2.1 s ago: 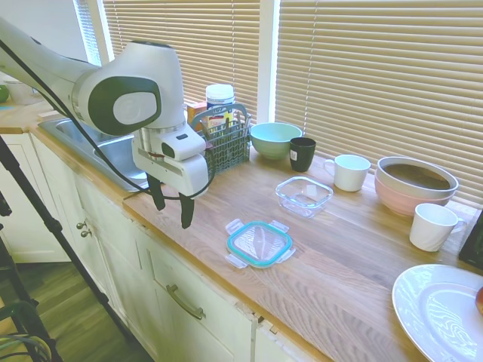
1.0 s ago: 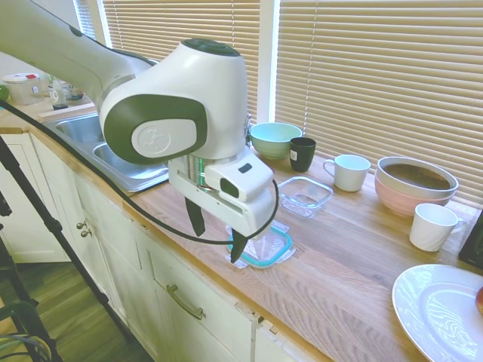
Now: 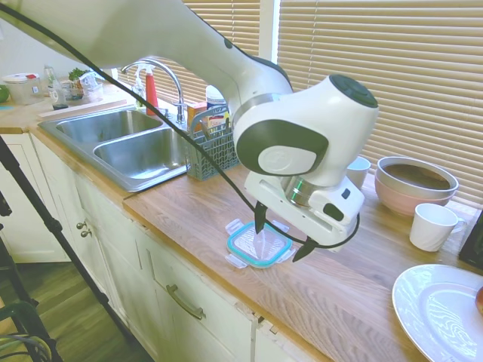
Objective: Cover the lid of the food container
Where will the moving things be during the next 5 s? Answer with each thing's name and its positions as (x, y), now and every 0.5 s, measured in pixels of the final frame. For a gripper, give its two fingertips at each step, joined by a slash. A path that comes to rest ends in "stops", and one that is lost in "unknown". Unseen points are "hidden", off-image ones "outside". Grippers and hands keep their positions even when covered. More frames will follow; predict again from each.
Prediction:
clear lid with teal rim: (260, 244) (260, 244) (260, 244) (258, 243) (257, 243) (255, 242) (251, 240) (246, 237) (241, 235) (241, 232) (262, 220)
gripper: (292, 254)/(261, 230) (301, 258)/(273, 233) (297, 250)/(269, 227) (292, 250)/(265, 227) (289, 256)/(261, 232) (288, 257)/(260, 233) (277, 258)/(256, 238) (267, 254)/(257, 244) (264, 240)/(263, 239) (264, 220)/(264, 220) (268, 202)/(268, 202)

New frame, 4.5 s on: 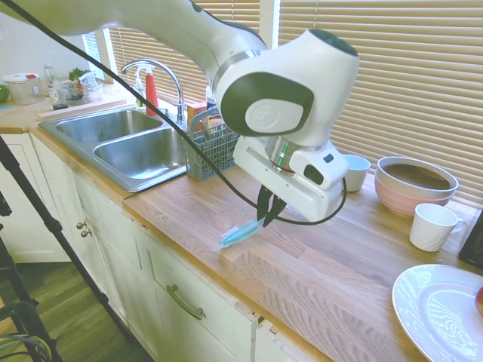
clear lid with teal rim: (241, 232) (263, 219) (287, 207) (324, 197) (336, 183) (332, 179) (332, 174) (332, 172) (330, 177) (326, 179) (319, 178)
gripper: (264, 218)/(264, 218) (268, 201)/(268, 201) (294, 173)/(294, 173) (337, 160)/(337, 160) (346, 152)/(346, 152) (336, 144)/(336, 144) (330, 139)/(330, 139) (338, 138)/(338, 138) (336, 144)/(336, 144) (333, 147)/(333, 147) (317, 144)/(317, 144)

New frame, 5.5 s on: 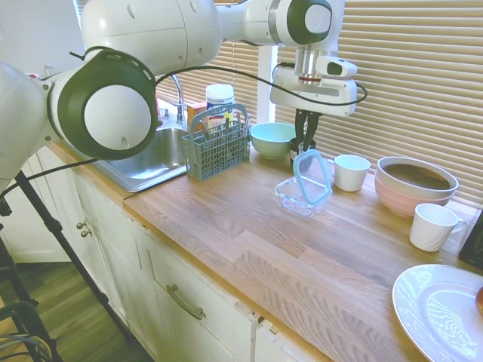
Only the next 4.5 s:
clear lid with teal rim: (312, 177) (310, 178) (311, 181) (309, 182) (312, 184) (316, 187) (319, 188) stops
clear glass food container: (303, 196) (302, 196) (306, 196) (306, 195) (310, 195) (313, 195) (318, 197) stops
gripper: (304, 144)/(304, 144) (298, 148)/(298, 148) (294, 157)/(294, 157) (289, 161)/(289, 161) (287, 168)/(287, 168) (291, 169)/(291, 169) (299, 173)/(292, 172) (303, 165)/(285, 162) (283, 147)/(256, 142) (255, 153)/(229, 146)

